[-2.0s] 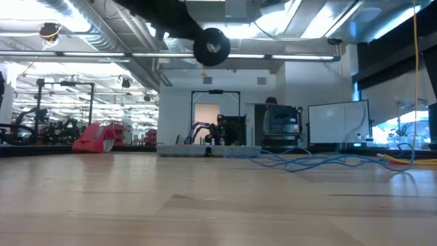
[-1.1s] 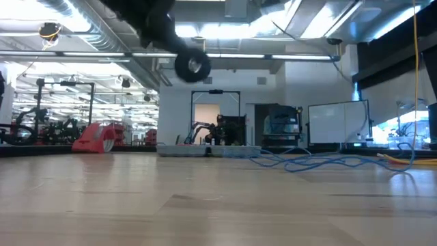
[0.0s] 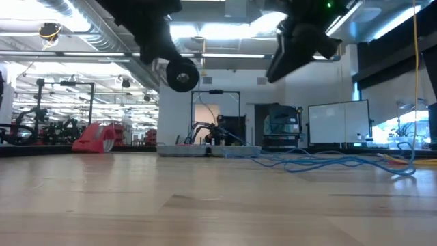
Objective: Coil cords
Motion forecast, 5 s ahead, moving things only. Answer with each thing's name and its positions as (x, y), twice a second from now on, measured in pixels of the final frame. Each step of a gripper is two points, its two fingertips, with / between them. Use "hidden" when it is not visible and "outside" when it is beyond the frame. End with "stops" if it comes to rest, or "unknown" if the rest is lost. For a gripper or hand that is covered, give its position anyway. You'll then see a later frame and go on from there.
black spool: (182, 74) (195, 61) (196, 61) (197, 60) (196, 54) (195, 48) (193, 41) (190, 34) (188, 36) (187, 42) (188, 42)
blue cord: (309, 154) (307, 154) (307, 154) (308, 154) (312, 154) (316, 153) (318, 153) (317, 153) (317, 153) (313, 154) (310, 154)
robot's left gripper: (183, 60)/(183, 60) (196, 46)/(196, 46) (196, 46)/(196, 46) (196, 45)/(196, 45) (204, 19)/(204, 19) (190, 21)/(190, 21) (192, 33)/(192, 33) (187, 16)/(187, 16) (184, 23)/(184, 23) (183, 33)/(183, 33) (183, 29)/(183, 29)
robot's right gripper: (270, 82)/(268, 77) (221, 62)/(224, 60) (210, 74)/(214, 73) (208, 56)/(209, 56) (215, 72)/(215, 72) (240, 36)/(240, 36) (210, 20)/(210, 20) (261, 69)/(261, 68) outside (237, 4)/(237, 4) (295, 87)/(295, 86)

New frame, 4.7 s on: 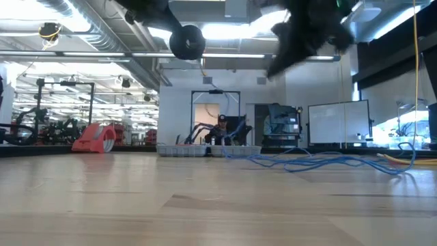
black spool: (187, 42) (188, 42) (189, 42) (190, 40) (190, 40) (190, 41) (190, 42) (185, 49) (180, 56) (181, 51) (186, 37)
robot's left gripper: (183, 31)/(183, 31) (185, 29)/(185, 29) (187, 28)/(187, 28) (187, 26)/(187, 26) (187, 27)/(187, 27) (186, 26)/(186, 26) (188, 26)/(188, 26) (188, 26)/(188, 26) (186, 22)/(186, 22) (173, 52)/(173, 52) (181, 29)/(181, 29)
robot's right gripper: (266, 75)/(266, 75) (293, 87)/(293, 84) (232, 61)/(232, 59) (202, 69)/(206, 68) (210, 78)/(211, 77) (202, 69)/(205, 69) (213, 62)/(214, 62) (205, 22)/(205, 22) (242, 70)/(242, 70) (221, 3)/(221, 3) (235, 81)/(235, 81)

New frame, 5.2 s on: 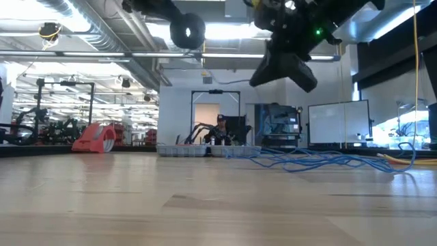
black spool: (188, 31) (174, 53) (169, 66) (173, 69) (176, 87) (156, 146) stops
robot's left gripper: (182, 19)/(182, 19) (169, 40)/(169, 40) (167, 56)/(167, 56) (168, 59)/(168, 59) (177, 72)/(177, 72) (164, 128)/(164, 128) (166, 134)/(163, 142) (175, 103)/(171, 112) (212, 23)/(211, 19) (173, 31)/(172, 27) (153, 34)/(152, 29)
robot's right gripper: (251, 85)/(251, 85) (260, 23)/(260, 23) outside (255, 76)/(254, 75) (301, 104)/(298, 99) (306, 128)/(304, 123) (303, 126)/(301, 121) (303, 126)/(300, 122) (282, 124)/(278, 121) (282, 92)/(278, 92) (310, 62)/(305, 65)

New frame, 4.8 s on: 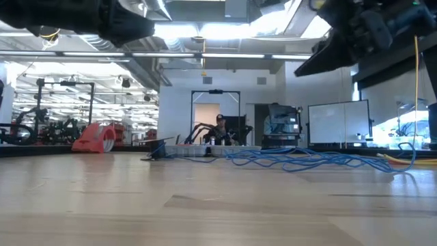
robot's left gripper: (157, 32)/(156, 27) (153, 34)/(153, 29) (153, 35)/(153, 30) (149, 55)/(148, 51) (135, 60)/(134, 55) (132, 60)/(129, 55) (120, 62)/(120, 61) (120, 66)/(120, 66) stops
robot's right gripper: (298, 72)/(294, 74) (325, 47)/(320, 52) (343, 43)/(337, 48) (348, 52)/(342, 57) (348, 47)/(341, 52) (347, 44)/(341, 49) (345, 55)/(343, 56) stops

